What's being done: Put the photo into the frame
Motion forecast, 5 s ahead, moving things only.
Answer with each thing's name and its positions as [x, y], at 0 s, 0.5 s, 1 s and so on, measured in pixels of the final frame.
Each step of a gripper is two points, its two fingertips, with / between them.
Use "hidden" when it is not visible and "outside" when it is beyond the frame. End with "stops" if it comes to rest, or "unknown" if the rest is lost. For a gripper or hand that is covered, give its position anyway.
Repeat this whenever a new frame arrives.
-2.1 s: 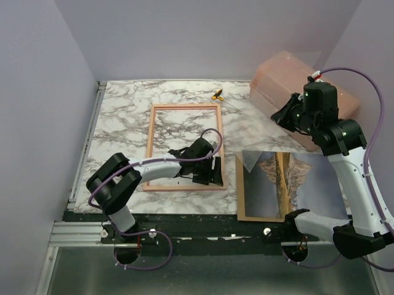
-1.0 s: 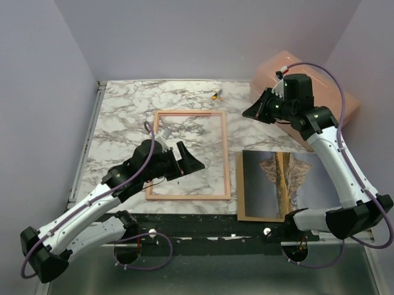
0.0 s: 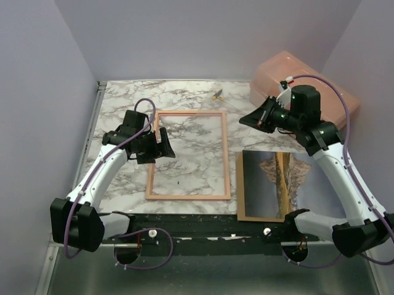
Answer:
wooden picture frame: [189, 154] [189, 154] [190, 154] [191, 154] [193, 155] [196, 158] [198, 160] stops
clear glazing sheet: [227, 126] [216, 137] [210, 141] [206, 139] [206, 139] [206, 139] [206, 139] [204, 137] [202, 141] [201, 147] [200, 147]
robot's left gripper: [155, 160]/[174, 155] [142, 170]/[160, 166] [143, 178]/[158, 175] [150, 179]/[156, 178] [155, 184]/[159, 184] [158, 186]/[162, 185] [154, 175]/[170, 172] [152, 174]/[161, 170] [152, 171]/[158, 169] [153, 172]/[158, 170] [155, 174]/[159, 173]
robot's right gripper: [241, 121]/[241, 121] [232, 135]/[232, 135] [228, 134]/[228, 134] [225, 130]/[225, 130] [225, 129]/[225, 129] [226, 129]/[226, 129] [226, 130]/[226, 130] [221, 123]/[221, 124] [218, 130]/[218, 130] [216, 140]/[216, 140] [216, 139]/[216, 139]

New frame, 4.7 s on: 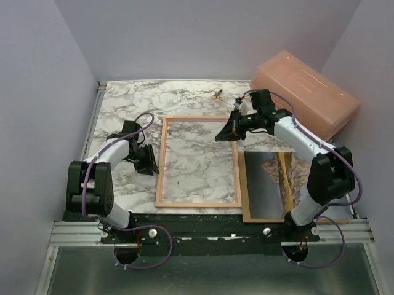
robot's right gripper: [216, 139]/[216, 139] [215, 138]/[215, 139] [213, 139]/[213, 139] [211, 141]/[211, 141] [210, 142]/[210, 142] [210, 142]/[210, 143] [210, 143]/[210, 143] [209, 141]/[209, 141] [210, 144]/[211, 144] stops

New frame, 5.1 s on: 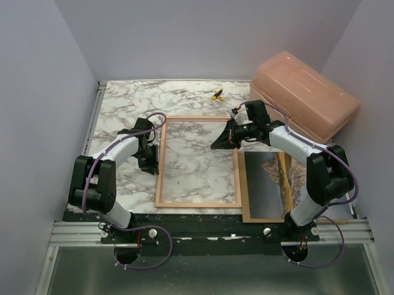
clear glazing sheet: [198, 153] [198, 155] [198, 158] [197, 159] [197, 160] [196, 159] [196, 158] [199, 162] [198, 160] [196, 158] [196, 157]
robot's right gripper: [211, 148]/[211, 148] [214, 152]/[214, 152] [215, 152]/[215, 152] [215, 156]/[215, 156] [215, 157]/[215, 157] [212, 155]/[212, 155] [212, 154]/[212, 154] [220, 160]/[220, 160] [217, 157]/[217, 157] [213, 153]/[213, 153] [212, 153]/[212, 153]

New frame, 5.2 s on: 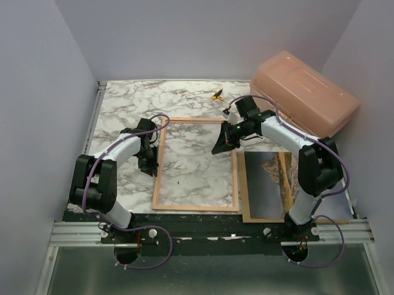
robot's right gripper: [212, 153]/[212, 153] [204, 143]/[204, 143] [207, 146]/[207, 146] [215, 152]/[215, 152] [215, 155]/[215, 155] [215, 156]/[215, 156] [217, 157]/[217, 157] [220, 161]/[220, 161] [221, 161]/[221, 161] [219, 161]/[219, 161] [216, 158]/[216, 158]

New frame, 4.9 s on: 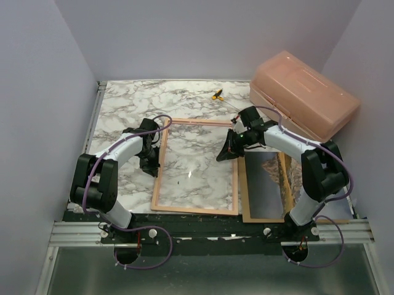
clear glazing sheet: [198, 163] [196, 158] [194, 154] [194, 152] [195, 153] [195, 156] [194, 154] [194, 153] [193, 153] [194, 154] [195, 157]
robot's right gripper: [217, 160]/[217, 160] [212, 151]/[212, 151] [208, 146]/[208, 146] [208, 145]/[208, 145] [209, 145]/[209, 145] [210, 149]/[210, 149] [209, 146]/[209, 146] [209, 145]/[209, 145] [207, 146]/[207, 146] [209, 147]/[209, 147] [212, 150]/[212, 150]

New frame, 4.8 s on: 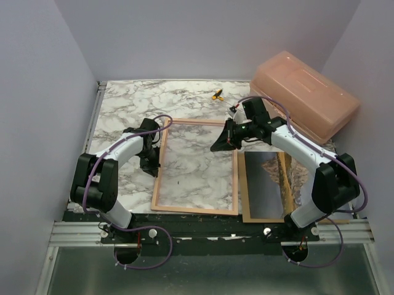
clear glazing sheet: [195, 157] [196, 158] [196, 158] [195, 155] [193, 153] [194, 155] [197, 160] [198, 164] stops
robot's right gripper: [211, 150]/[211, 150] [214, 151]/[214, 152] [214, 152]/[214, 152] [210, 147]/[210, 147] [207, 144]/[207, 144] [208, 147]/[208, 148] [214, 156]/[214, 156] [220, 161]/[220, 161] [218, 161]/[218, 161] [217, 158]/[217, 159] [216, 159]/[216, 159]

